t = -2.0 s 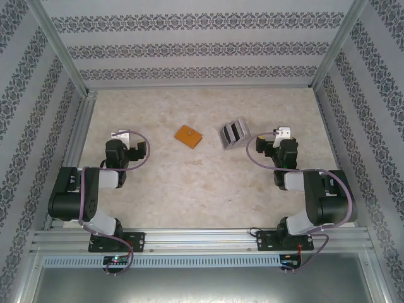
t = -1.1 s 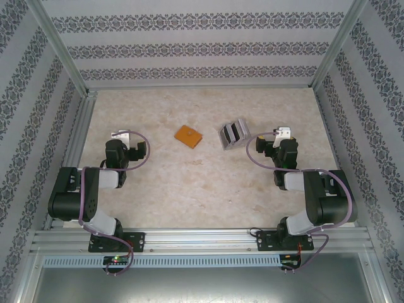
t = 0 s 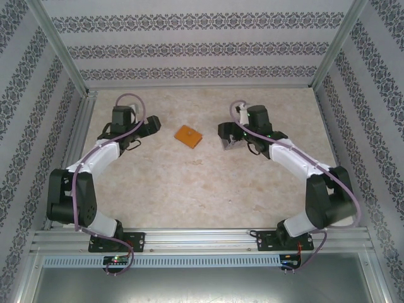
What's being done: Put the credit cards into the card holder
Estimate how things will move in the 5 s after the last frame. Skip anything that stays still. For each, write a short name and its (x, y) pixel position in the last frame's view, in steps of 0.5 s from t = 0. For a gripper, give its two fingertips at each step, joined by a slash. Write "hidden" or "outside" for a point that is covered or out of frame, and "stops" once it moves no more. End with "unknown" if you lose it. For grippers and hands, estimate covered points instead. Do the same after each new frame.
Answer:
robot's left gripper: (138, 129)/(157, 123) (151, 136)/(167, 125) (157, 136)/(172, 124) (155, 134)/(169, 121) (154, 135)/(168, 122) (154, 135)/(168, 122) (155, 138)/(169, 125) (158, 138)/(170, 127) (159, 139)/(171, 128) stops
robot's right gripper: (222, 128)/(240, 127) (193, 124)/(206, 122) (189, 138)/(201, 137) (188, 139)/(199, 138) (191, 129)/(197, 127) (185, 132)/(191, 130) (187, 132)/(191, 131) (188, 134)/(188, 133) (190, 136)/(192, 135) (189, 136)/(194, 134) (191, 138)/(194, 137)

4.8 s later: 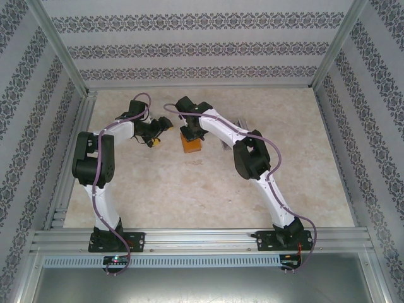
robot's left gripper: (160, 140)/(171, 129) (161, 140)/(172, 129) (171, 140)/(180, 129) (179, 140)/(187, 129) (186, 136)/(189, 131) (186, 133)/(187, 131) stops
robot's right gripper: (190, 139)/(195, 137) (192, 137)/(192, 137) (193, 139)/(194, 139) (195, 134)/(195, 134) (192, 128)/(193, 128) (197, 129)/(197, 129) (190, 124)/(194, 125) (189, 135)/(194, 136) (192, 135)/(193, 135) (190, 135)/(195, 135) (188, 133)/(193, 133)

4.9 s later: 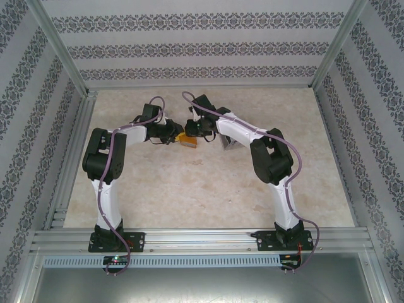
orange card holder: (189, 138) (189, 138) (190, 138) (190, 139) (191, 142) (189, 142) (187, 141) (186, 141) (185, 142) (190, 146) (189, 151)
robot's left gripper: (184, 135)/(185, 133) (184, 135)/(186, 133) (183, 135)/(185, 133) (185, 137)/(186, 134) (183, 139)/(188, 133) (177, 140)/(184, 131) (170, 135)/(177, 127) (171, 138)/(178, 129) (177, 138)/(182, 132) (174, 145)/(174, 144) (171, 148)/(171, 148)
robot's right gripper: (188, 133)/(193, 133) (189, 135)/(193, 135) (191, 134)/(192, 134) (198, 136)/(199, 136) (203, 136)/(203, 136) (197, 131)/(197, 131) (193, 130)/(193, 130) (191, 130)/(192, 130) (191, 130)/(192, 130) (204, 139)/(205, 139) (213, 139)/(218, 140)

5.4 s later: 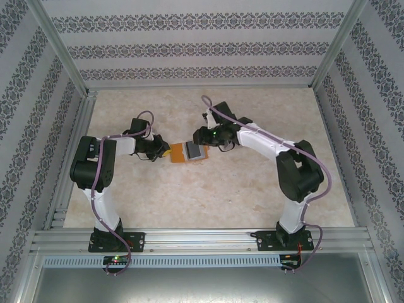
robot's right gripper: (196, 140)/(203, 141) (196, 147)/(204, 148) (196, 147)/(204, 149) (195, 147)/(203, 149) (180, 137)/(187, 140) (194, 145)/(202, 148) (199, 148)/(207, 151) (195, 147)/(203, 149) (198, 149)/(207, 151) (196, 149)/(204, 151) (182, 141)/(189, 144)

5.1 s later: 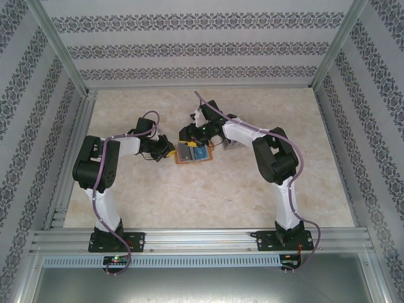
orange card holder: (193, 152) (193, 152) (193, 152) (193, 152) (193, 152) (193, 152) (193, 152) (193, 152) (190, 154) (186, 155) (184, 157)
robot's left gripper: (175, 152)/(175, 151) (175, 152)/(175, 151) (175, 151)/(176, 151) (175, 151)/(176, 151) (175, 151)/(176, 150) (172, 151)/(175, 148) (175, 140)/(179, 137) (184, 130)/(188, 127) (181, 147)/(184, 144) (177, 157)/(181, 155) (184, 153)/(188, 151)
robot's right gripper: (179, 141)/(186, 144) (198, 149)/(207, 151) (199, 150)/(207, 152) (187, 144)/(195, 147) (184, 141)/(192, 145) (196, 147)/(204, 150) (199, 145)/(208, 148) (202, 157)/(207, 158) (204, 152)/(209, 154) (190, 139)/(195, 140) (185, 139)/(192, 141)

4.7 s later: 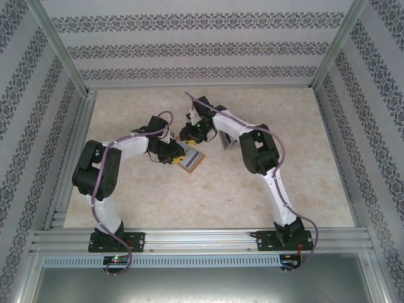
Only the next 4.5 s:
robot's left gripper: (182, 160)/(185, 157) (187, 140)/(191, 138) (195, 127)/(200, 124) (218, 124)/(223, 121) (223, 133)/(229, 130) stops
robot's right gripper: (182, 141)/(187, 142) (196, 124)/(203, 126) (230, 116)/(239, 118) (241, 121)/(249, 123) (239, 125)/(247, 127) (235, 126)/(243, 127) (235, 126)/(243, 127) (235, 125)/(243, 126) (236, 125)/(242, 126) (238, 125)/(242, 125)

